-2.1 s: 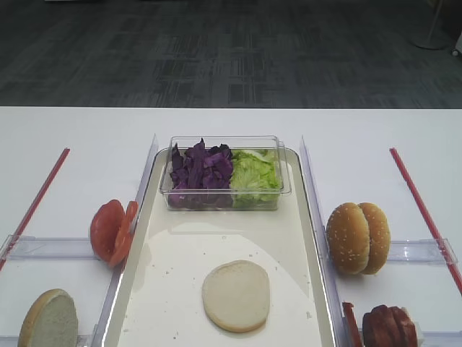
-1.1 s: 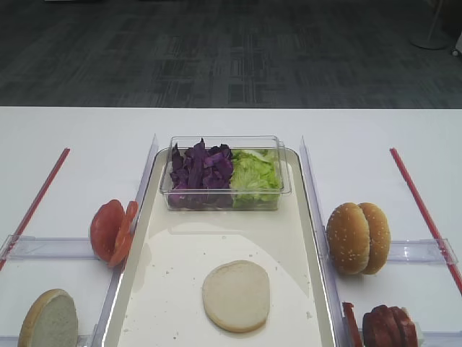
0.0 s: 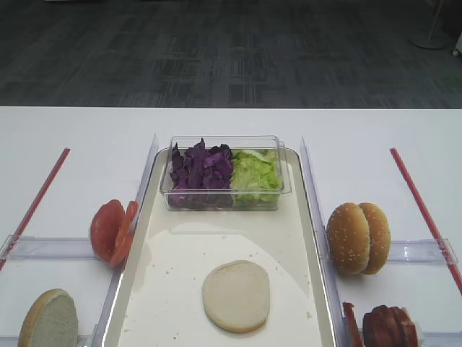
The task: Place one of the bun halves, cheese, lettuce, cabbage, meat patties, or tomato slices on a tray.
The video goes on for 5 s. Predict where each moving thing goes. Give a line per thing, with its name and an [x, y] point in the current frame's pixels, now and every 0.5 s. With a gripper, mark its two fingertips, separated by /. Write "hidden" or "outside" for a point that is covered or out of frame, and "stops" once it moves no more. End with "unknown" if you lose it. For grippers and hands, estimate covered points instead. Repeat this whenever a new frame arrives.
robot's right gripper: outside outside outside outside [445, 107]/outside [426, 105]/[459, 103] [411, 98]/[442, 97] [396, 106]/[425, 105] [358, 106]/[386, 106] [292, 123]/[318, 120] [253, 150]/[277, 146]

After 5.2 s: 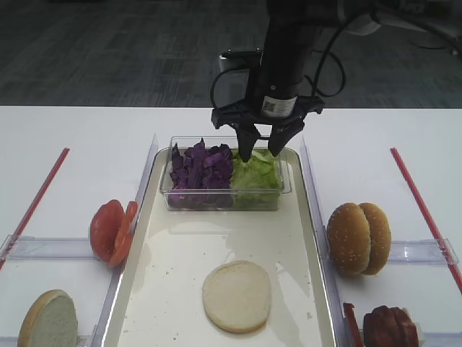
green lettuce leaf: [255, 173] [255, 173] [255, 173] [255, 174] [256, 176] [256, 176] [257, 176] [257, 175] [257, 169] [256, 160] [254, 146]
robot's right gripper: [247, 157]/[271, 152] [241, 162]/[264, 158] [244, 174]/[264, 170] [246, 181]/[265, 177] [246, 186]/[265, 181] [248, 185]/[265, 181] [254, 183]/[262, 182] [255, 183]/[261, 182] [255, 174]/[259, 173] [253, 156]/[258, 156] [251, 138]/[255, 137]

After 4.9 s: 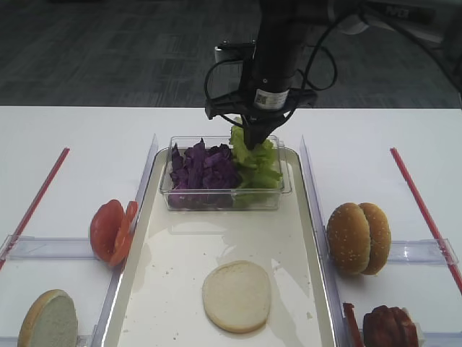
green lettuce leaf: [255, 150] [253, 133] [255, 125] [283, 170] [274, 232] [257, 262] [250, 279] [243, 293] [240, 301] [238, 304] [237, 305]
robot's right gripper: [251, 144]/[255, 143] [250, 129]/[254, 128] [253, 121]/[257, 120] [287, 162]/[292, 161] [264, 226]/[269, 224] [252, 242]/[257, 240] [239, 270]/[245, 267] [233, 283]/[238, 280] [233, 289]/[238, 286] [216, 300]/[235, 289] [206, 305]/[241, 286]

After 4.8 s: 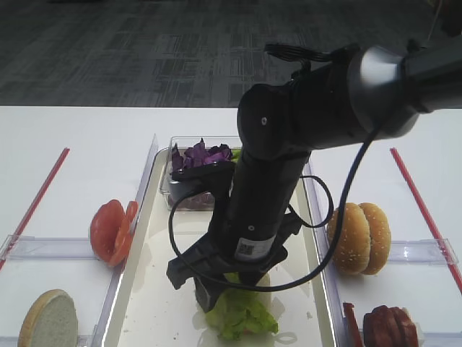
green lettuce leaf: [238, 306] [236, 305] [234, 299] stops
robot's right gripper: [207, 304]/[240, 286] [219, 304]/[252, 284] [214, 271]/[247, 252] [204, 236]/[238, 216] [196, 214]/[231, 195] [229, 189]/[263, 175] [325, 144]/[356, 139] [400, 130]/[433, 128] [428, 127]/[461, 128] [435, 144]/outside [454, 169]/outside

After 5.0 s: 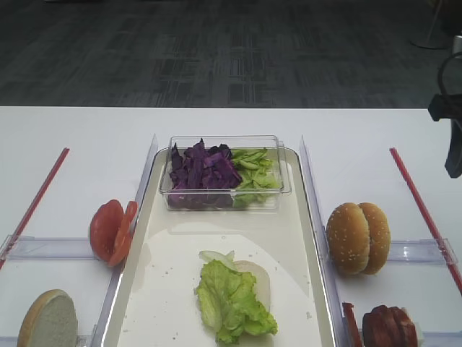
robot's right gripper: [457, 171]/outside outside outside outside outside outside stops

